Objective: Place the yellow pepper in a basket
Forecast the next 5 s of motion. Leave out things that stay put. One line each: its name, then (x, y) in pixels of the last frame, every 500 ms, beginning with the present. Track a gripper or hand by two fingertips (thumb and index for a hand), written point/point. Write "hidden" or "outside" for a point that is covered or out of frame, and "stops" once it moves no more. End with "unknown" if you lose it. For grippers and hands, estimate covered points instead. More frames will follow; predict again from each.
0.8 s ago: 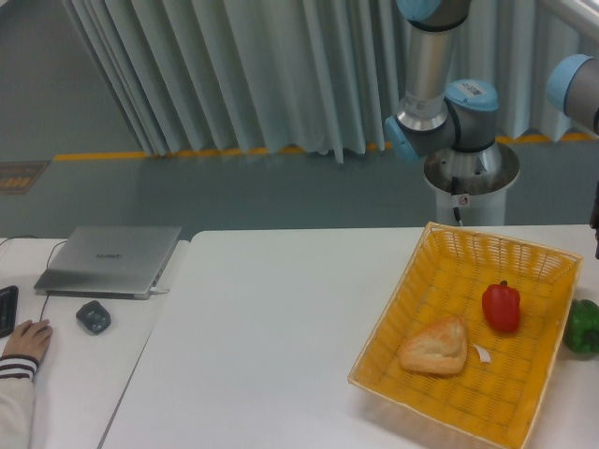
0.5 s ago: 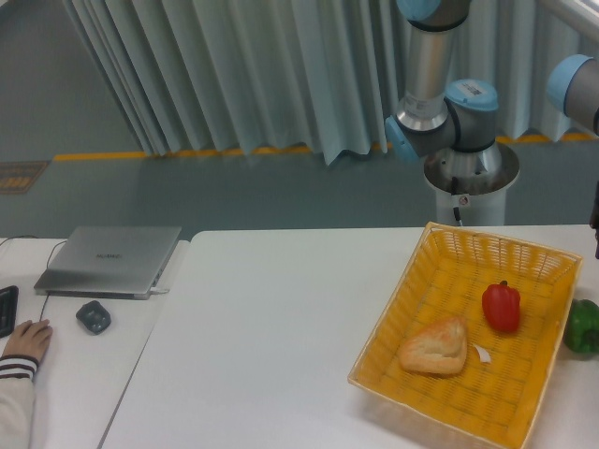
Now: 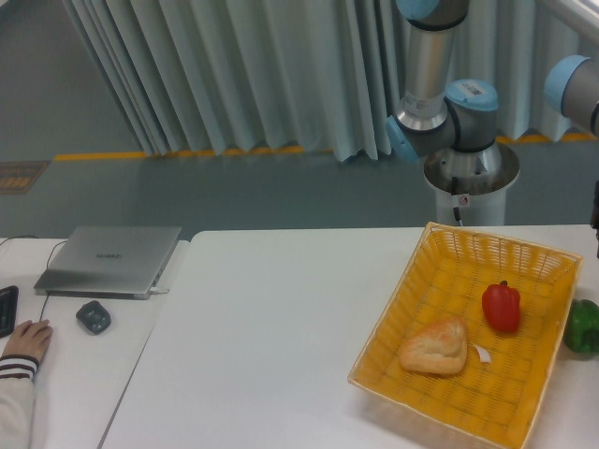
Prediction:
human hand: (13, 332)/(30, 320) (13, 332)/(30, 320) (13, 332)/(30, 320) (13, 332)/(30, 320) (13, 332)/(30, 320) (6, 339)/(23, 324) (2, 368)/(9, 354) (0, 387)/(2, 374) (0, 391)/(3, 381) (0, 395)/(4, 386) (0, 395)/(4, 386)
gripper: outside outside outside outside outside outside outside outside outside outside (592, 229)/(592, 229)

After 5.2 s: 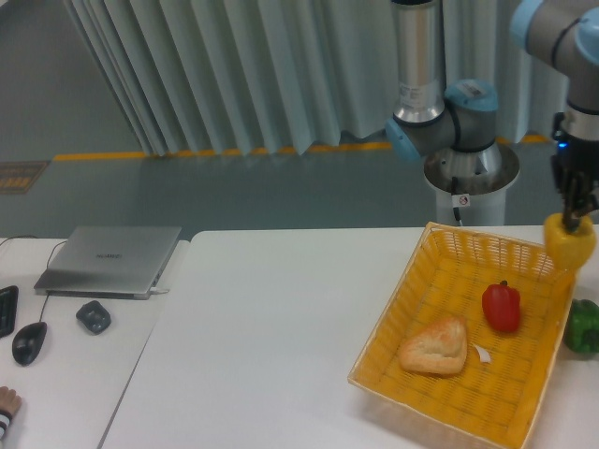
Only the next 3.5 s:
yellow bell pepper: (569, 242) (524, 288) (504, 330) (476, 348) (437, 381) stops
human hand: (0, 395)/(4, 386) (0, 332)/(2, 320) (11, 332)/(29, 316) (12, 333)/(27, 321) (10, 333)/(24, 319) (7, 337)/(20, 324) (11, 334)/(29, 317) (16, 334)/(34, 319)
gripper: (563, 221)/(563, 221) (519, 271)/(519, 271) (507, 311)/(507, 311) (474, 331)/(474, 331) (510, 343)/(464, 315) (569, 314)/(533, 279) outside/(578, 243) outside/(578, 247)

